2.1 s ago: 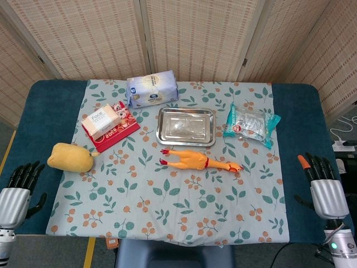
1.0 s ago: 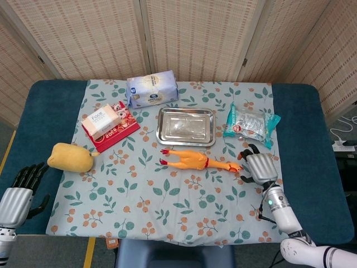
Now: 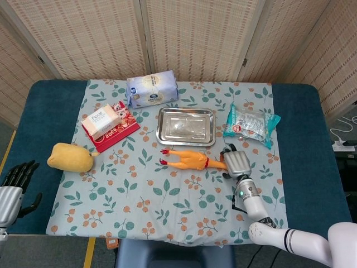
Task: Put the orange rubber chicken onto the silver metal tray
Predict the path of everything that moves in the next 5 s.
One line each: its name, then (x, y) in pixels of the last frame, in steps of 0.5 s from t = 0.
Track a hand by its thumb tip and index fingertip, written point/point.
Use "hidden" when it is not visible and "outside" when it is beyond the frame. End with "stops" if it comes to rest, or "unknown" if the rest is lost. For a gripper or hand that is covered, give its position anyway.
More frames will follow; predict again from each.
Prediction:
orange rubber chicken: (198, 161) (196, 162) (189, 162) (177, 161) (171, 164) (157, 167) (147, 170) (146, 167) (144, 164) (143, 161) (144, 160)
left robot hand: (41, 194)/(38, 164) (39, 194)/(37, 163) (39, 194)/(38, 164) (44, 193)/(43, 163) (69, 188)/(72, 159) (112, 185)/(122, 156) (130, 173)/(138, 143) (137, 174)/(144, 148) (138, 170)/(143, 149) (136, 163)/(140, 149) (134, 164)/(139, 149)
right robot hand: (224, 174)/(221, 159) (219, 171)/(217, 159) (213, 169)/(212, 159) (204, 167)/(203, 157) (200, 168)/(198, 158) (186, 168)/(184, 159) (178, 172)/(174, 163) (177, 170)/(174, 161) stops

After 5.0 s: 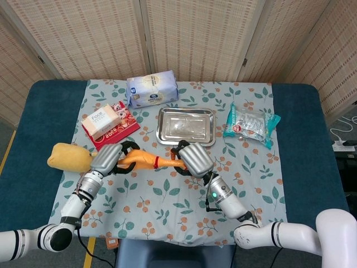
orange rubber chicken: (144, 160) (146, 163) (147, 161) (147, 157) (148, 157) (150, 159) (158, 154) (174, 135) (186, 125) (185, 128) (185, 138)
silver metal tray: (186, 127) (186, 127) (186, 127) (186, 127) (186, 127) (186, 127) (186, 127) (186, 127) (184, 127) (178, 129) (179, 128)
left robot hand: (134, 164)/(139, 149) (134, 171)/(139, 148) (134, 168)/(139, 143) (132, 158)/(133, 145) (132, 162)/(132, 149) (125, 167)/(127, 144) (94, 167)/(97, 134) (65, 169)/(63, 136) (63, 171)/(62, 141) (65, 173)/(65, 142) (62, 173)/(61, 144)
right robot hand: (175, 167)/(173, 159) (177, 167)/(175, 158) (178, 166)/(175, 158) (177, 166)/(176, 157) (178, 166)/(177, 157) (180, 165)/(178, 156) (187, 159)/(185, 150) (201, 144)/(200, 134) (209, 136)/(207, 121) (206, 142)/(200, 114) (214, 151)/(206, 117)

